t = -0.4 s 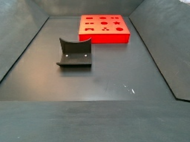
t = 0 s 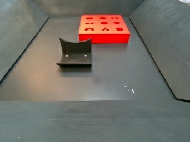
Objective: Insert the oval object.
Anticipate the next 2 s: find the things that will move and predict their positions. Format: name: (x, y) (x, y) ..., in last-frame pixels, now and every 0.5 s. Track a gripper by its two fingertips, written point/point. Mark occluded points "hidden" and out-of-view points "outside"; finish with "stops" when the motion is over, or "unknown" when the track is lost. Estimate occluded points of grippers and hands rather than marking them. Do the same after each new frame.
yellow oval peg: hidden (98, 0) (100, 5) (102, 6) (105, 8)
robot gripper: outside outside (96, 2)/(105, 2) (99, 4)/(107, 4) (101, 6)/(110, 6)

